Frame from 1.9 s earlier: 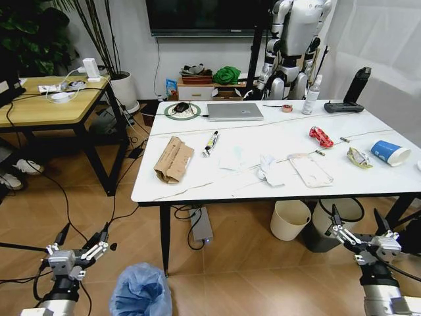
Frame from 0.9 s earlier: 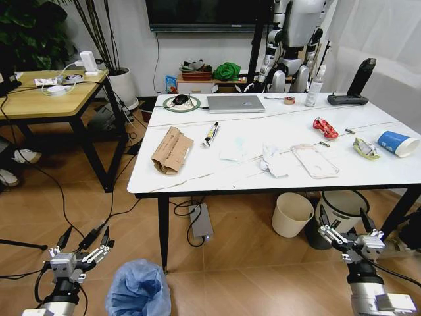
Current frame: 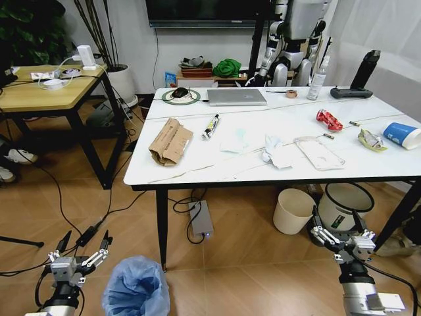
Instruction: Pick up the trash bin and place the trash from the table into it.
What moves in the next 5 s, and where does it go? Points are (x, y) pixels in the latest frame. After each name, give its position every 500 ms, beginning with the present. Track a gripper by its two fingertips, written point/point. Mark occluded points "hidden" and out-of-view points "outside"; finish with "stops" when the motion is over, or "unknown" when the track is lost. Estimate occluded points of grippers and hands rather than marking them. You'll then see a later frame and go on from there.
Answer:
trash bin with blue liner: (136, 290) (135, 289) (133, 287) (132, 286) (130, 285) (129, 284) (129, 283) (134, 281) stops
black and white squeeze tube: (210, 127) (210, 122) (211, 117) (211, 112) (211, 107) (211, 103) (213, 100) (220, 101) stops
flattened brown cardboard box: (170, 142) (170, 137) (169, 132) (168, 126) (167, 121) (166, 116) (167, 113) (175, 113) stops
crumpled white tissue: (276, 152) (278, 146) (280, 141) (281, 135) (283, 130) (285, 124) (288, 122) (295, 123) stops
robot's left gripper: (71, 233)/(105, 232) (71, 234)/(105, 233) (71, 234)/(105, 233) (71, 234)/(105, 232) (71, 234)/(104, 233) (71, 240)/(104, 238) (57, 262)/(89, 258) (60, 261)/(92, 258) (73, 271)/(102, 263) (83, 285)/(109, 276) (94, 283)/(109, 277)
robot's right gripper: (350, 211)/(317, 210) (349, 211)/(315, 210) (348, 212)/(315, 211) (347, 212)/(314, 211) (344, 212)/(312, 211) (342, 213)/(310, 213) (335, 214)/(304, 213) (335, 213)/(303, 213) (333, 215)/(302, 214) (324, 215)/(294, 215) (325, 215)/(294, 216)

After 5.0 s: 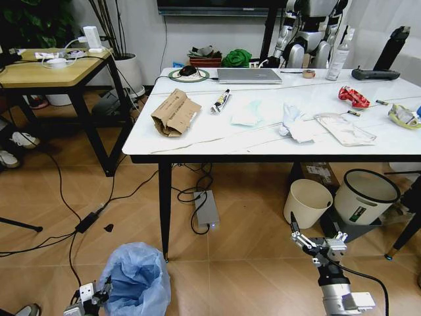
trash bin with blue liner: (134, 281) (137, 281) (136, 282) (148, 280) (158, 277) (162, 274) (164, 274) stops
black and white squeeze tube: (221, 101) (221, 101) (221, 101) (221, 102) (222, 105) (222, 109) (221, 115) (221, 120) (221, 125) (220, 129) (220, 133)
flattened brown cardboard box: (176, 113) (176, 113) (176, 113) (177, 114) (177, 117) (178, 122) (179, 128) (180, 133) (180, 139) (181, 143) (181, 148)
crumpled white tissue: (296, 124) (296, 124) (296, 124) (296, 125) (295, 128) (293, 133) (291, 139) (289, 145) (287, 151) (285, 156) (283, 161)
robot's left gripper: (94, 283)/(109, 277) (107, 282)/(108, 281) (107, 278)/(107, 278) (111, 273)/(111, 273) (126, 267)/(126, 267) (127, 262)/(127, 262) (129, 261)/(129, 261) stops

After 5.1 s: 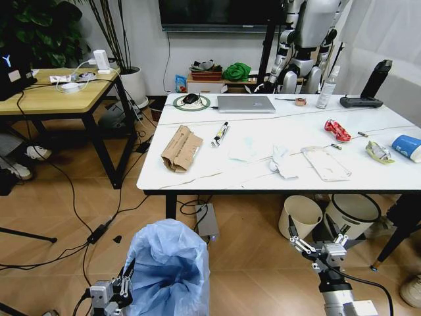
trash bin with blue liner: (167, 273) (167, 273) (167, 273) (167, 273) (164, 270) (162, 270) (161, 271) (160, 271) (159, 276) (157, 282) (158, 282)
black and white squeeze tube: (220, 134) (220, 138) (219, 142) (219, 146) stops
flattened brown cardboard box: (182, 149) (182, 153) (183, 157) (184, 162) stops
crumpled white tissue: (283, 162) (282, 167) (280, 171) (278, 176) stops
robot's left gripper: (132, 261)/(132, 261) (132, 260)/(132, 260) (132, 260)/(132, 260) (133, 260)/(133, 260) (130, 257)/(130, 257) (127, 258)/(127, 258) (129, 258)/(130, 258) (126, 257)/(126, 257) (122, 261)/(122, 261) (122, 272)/(122, 272) (117, 272)/(117, 272)
robot's right gripper: (324, 217)/(292, 219) (324, 217)/(292, 220) (323, 217)/(291, 220) (321, 217)/(290, 220) (320, 217)/(288, 220) (318, 217)/(287, 219) (318, 217)/(287, 220) (318, 218)/(287, 221) (318, 217)/(288, 220) (330, 182)/(302, 184) (316, 163)/(290, 164)

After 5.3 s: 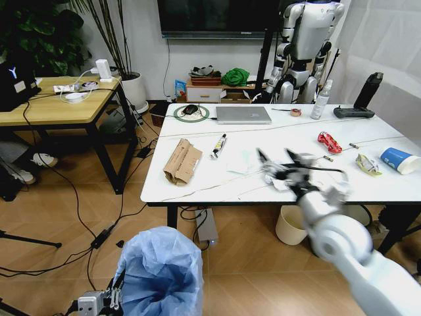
trash bin with blue liner: (159, 280) (158, 281) (158, 280) (158, 278) (159, 277) (162, 275) (164, 273) (165, 271) (165, 269) (162, 270) (161, 273)
black and white squeeze tube: (219, 146) (219, 146) (219, 146) (219, 146) (214, 138) (205, 123) (189, 136) (165, 189) (145, 240) (146, 274) (146, 282)
robot's right gripper: (288, 152)/(265, 152) (232, 135)/(211, 135) (234, 149)/(214, 149) (225, 151)/(207, 152) (222, 155)/(214, 155) (219, 151)/(219, 151) (192, 169)/(192, 169) (168, 231)/(168, 231) (171, 253)/(168, 257) (196, 194)/(179, 207) (199, 159)/(174, 168)

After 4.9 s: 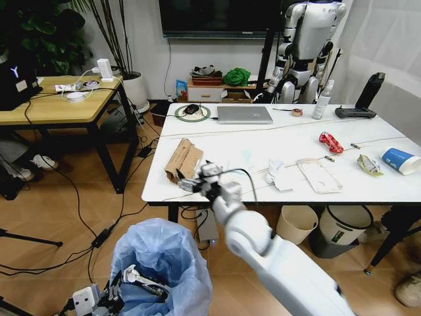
trash bin with blue liner: (161, 273) (158, 273) (159, 271) (159, 271) (158, 268) (153, 266) (154, 266) (156, 267) (157, 267) (160, 267) (162, 266)
black and white squeeze tube: (147, 282) (143, 280) (143, 279) (144, 277) (144, 275) (140, 272) (141, 272) (141, 272) (141, 273) hidden hidden
flattened brown cardboard box: (184, 162) (184, 162) (187, 159) (186, 157) (156, 147) (114, 226) (126, 228) (131, 235) (136, 248) (147, 259) (154, 264)
robot's left gripper: (119, 273)/(119, 273) (114, 274)/(114, 274) (115, 271)/(115, 271) (116, 269)/(116, 269) (115, 267)/(115, 267) (111, 265)/(111, 265) (111, 266)/(112, 266) (112, 264)/(112, 264) (114, 266)/(114, 266) (118, 266)/(119, 266) (118, 265)/(118, 265)
robot's right gripper: (207, 164)/(182, 172) (182, 163)/(159, 174) (190, 165)/(174, 172) (190, 165)/(186, 167) (173, 159)/(173, 159) (148, 241)/(148, 241) (162, 237)/(156, 243) (189, 226)/(170, 247) (210, 205)/(185, 226) (236, 182)/(211, 192) (265, 159)/(244, 158)

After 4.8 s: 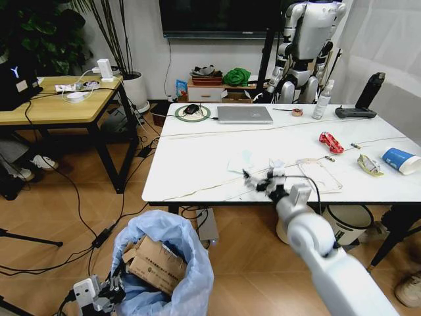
trash bin with blue liner: (162, 267) (161, 266) (159, 264) (158, 264) (158, 263) stops
flattened brown cardboard box: (155, 265) (153, 264) (152, 262) (151, 262) (151, 262) (151, 261) (151, 260) (152, 260) (151, 258) stops
crumpled white tissue: (278, 176) (273, 174) (268, 171) (266, 170) (264, 168) (263, 170) (264, 165) (246, 173) (196, 212) (156, 246) (157, 259)
robot's left gripper: (119, 265)/(120, 265) (116, 266)/(116, 265) (115, 263)/(115, 263) (116, 262)/(116, 262) (115, 262)/(115, 262) (115, 261)/(115, 261) (115, 260)/(115, 260) (117, 260)/(118, 260) (116, 261)/(116, 261) (116, 258)/(116, 258) (114, 257)/(114, 257)
robot's right gripper: (270, 169)/(247, 170) (255, 153)/(235, 152) (263, 151)/(241, 153) (274, 160)/(253, 161) (277, 163)/(256, 165) (271, 164)/(261, 165) (266, 165)/(266, 165) (235, 155)/(235, 155) (152, 217)/(152, 217) (171, 224)/(162, 235) (184, 219)/(163, 244)

